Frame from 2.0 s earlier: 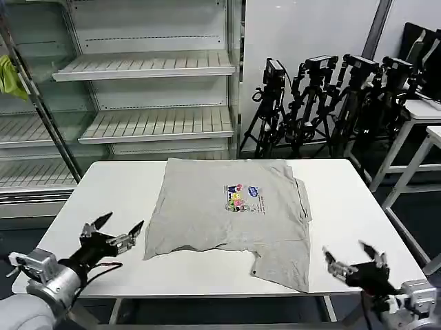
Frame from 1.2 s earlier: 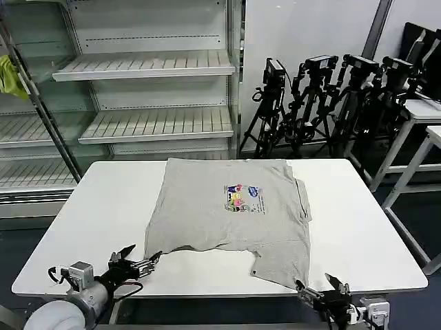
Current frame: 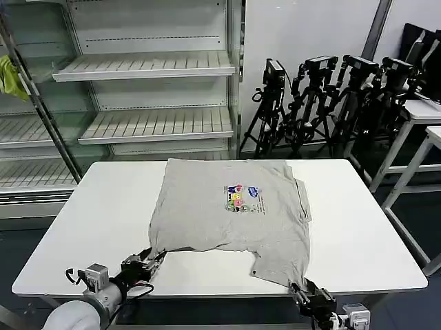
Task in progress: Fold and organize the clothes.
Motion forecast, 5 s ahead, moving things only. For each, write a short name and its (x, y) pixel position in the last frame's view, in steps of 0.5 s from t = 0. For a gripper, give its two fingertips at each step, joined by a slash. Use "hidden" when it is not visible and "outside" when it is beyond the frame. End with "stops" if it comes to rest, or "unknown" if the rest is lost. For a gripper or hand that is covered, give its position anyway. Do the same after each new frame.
gray printed T-shirt: (235, 214) (235, 216) (236, 218) (236, 219) (237, 217) (238, 215) (238, 210) (238, 206) (235, 204) stops
robot's left gripper: (159, 253)/(160, 253) (159, 254)/(160, 254) (155, 256)/(156, 256) (149, 262)/(151, 263) (144, 268)/(146, 269) (147, 244)/(149, 245) (153, 225)/(155, 226) (157, 213)/(158, 214) (152, 206)/(154, 207) (142, 202)/(163, 208) (130, 203)/(152, 210)
robot's right gripper: (295, 281)/(295, 281) (298, 282)/(298, 282) (306, 281)/(306, 281) (328, 272)/(328, 272) (341, 254)/(341, 254) (336, 224)/(336, 224) (335, 210)/(335, 210) (323, 197)/(323, 197) (307, 195)/(307, 195) (307, 195)/(330, 187) (316, 202)/(341, 194)

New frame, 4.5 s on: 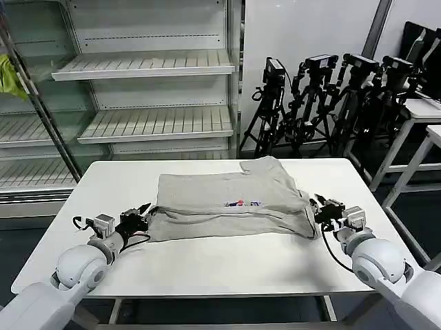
gray printed T-shirt: (234, 204) (234, 204) (234, 204) (234, 204) (234, 204) (234, 204) (235, 205) (237, 211) (242, 227) (248, 238) (250, 243)
robot's left gripper: (142, 202)/(163, 208) (130, 203)/(152, 210) (143, 221)/(165, 227) (149, 226)/(170, 232) (158, 232)/(161, 233) (158, 232)/(160, 232) (160, 234)/(161, 235) (157, 245)/(158, 245) (152, 267)/(154, 267) (140, 270)/(163, 284) (137, 257)/(160, 269)
robot's right gripper: (307, 195)/(330, 187) (316, 202)/(341, 194) (312, 222)/(337, 215) (299, 229)/(322, 224) (302, 227)/(302, 227) (302, 228)/(302, 228) (303, 226)/(303, 226) (313, 235)/(313, 235) (328, 259)/(328, 259) (323, 274)/(347, 262) (326, 250)/(352, 239)

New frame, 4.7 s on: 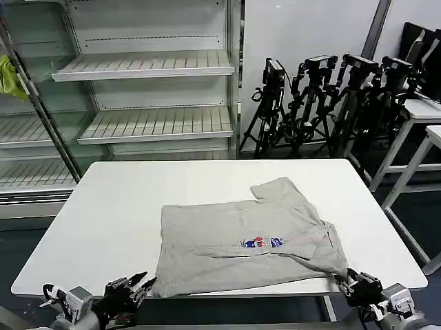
robot's left gripper: (139, 269)/(162, 282) (135, 243)/(158, 253) (144, 216)/(165, 221) (160, 201)/(180, 205) (166, 202)/(185, 206) (162, 203)/(181, 208) (162, 205)/(179, 209) (170, 209)/(171, 209) (170, 209)/(171, 209) (170, 205)/(171, 205) (167, 205)/(168, 205)
robot's right gripper: (323, 273)/(347, 260) (327, 230)/(354, 220) (304, 194)/(327, 190) (281, 173)/(300, 170) (277, 175)/(296, 172) (278, 176)/(297, 173) (279, 179)/(294, 176) (288, 181)/(288, 181) (288, 181)/(288, 181) (291, 174)/(291, 174) (298, 162)/(298, 162)

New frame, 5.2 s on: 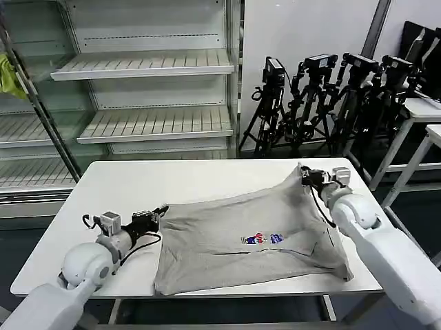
gray printed T-shirt: (254, 240) (255, 247) (256, 254) (256, 256) (256, 256) (256, 256) (256, 256) (256, 256) (254, 256) (237, 255) (182, 250)
robot's left gripper: (166, 208)/(167, 208) (169, 221)/(170, 222) (172, 238)/(173, 238) (161, 236)/(182, 247) (156, 235)/(177, 246) (154, 247)/(176, 255) (158, 254)/(179, 260) (173, 263)/(175, 263) (176, 267)/(178, 267) (154, 258)/(155, 259) (95, 238)/(96, 238)
robot's right gripper: (303, 166)/(303, 166) (317, 187)/(317, 187) (327, 203)/(327, 203) (317, 216)/(341, 209) (324, 214)/(349, 206) (334, 193)/(361, 185) (336, 188)/(364, 182) (334, 186)/(363, 180) (333, 188)/(362, 181) (333, 182)/(363, 176) (328, 181)/(357, 174)

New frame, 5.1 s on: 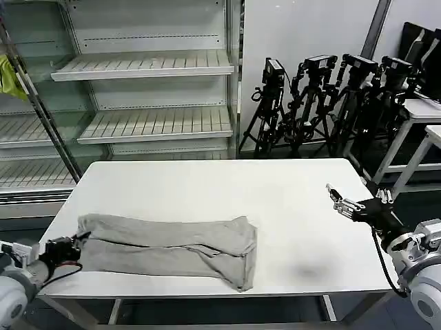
gray printed T-shirt: (171, 250) (182, 248) (200, 248) (207, 248) stops
robot's left gripper: (87, 231)/(88, 232) (122, 227)/(124, 227) (174, 226)/(176, 227) (209, 221)/(210, 221) (215, 226)/(236, 236) (218, 222)/(239, 234) (201, 217)/(223, 228) (168, 230)/(189, 238) (162, 242)/(183, 248) (173, 248)/(174, 249) (174, 247)/(175, 247)
robot's right gripper: (328, 181)/(357, 175) (342, 182)/(372, 175) (362, 182)/(393, 176) (373, 183)/(405, 177) (375, 186)/(406, 180) (374, 188)/(405, 183) (372, 185)/(404, 179) (371, 174)/(403, 167) (369, 172)/(402, 165) (366, 171)/(399, 164) (365, 170)/(399, 164)

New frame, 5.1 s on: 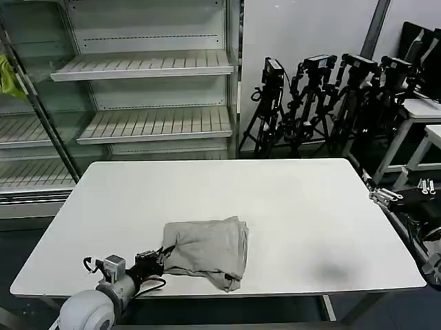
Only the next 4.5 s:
gray printed T-shirt: (206, 251) (154, 234) (102, 218) (83, 211) (112, 219) (141, 227) (179, 224) (205, 221) (209, 225) (213, 229)
robot's left gripper: (172, 246)/(173, 247) (138, 235)/(139, 236) (63, 203)/(65, 204) (55, 190)/(57, 191) (121, 223)/(122, 224) (165, 225)/(166, 226) (198, 216)/(213, 223) (214, 205)/(237, 217) (215, 200)/(238, 213) (159, 193)/(184, 205)
robot's right gripper: (365, 169)/(399, 162) (359, 164)/(393, 157) (356, 160)/(390, 153) (357, 168)/(390, 162) (360, 174)/(393, 169) (357, 183)/(388, 177) (351, 194)/(382, 188) (349, 199)/(378, 194) (340, 202)/(368, 197) (282, 225)/(306, 221)

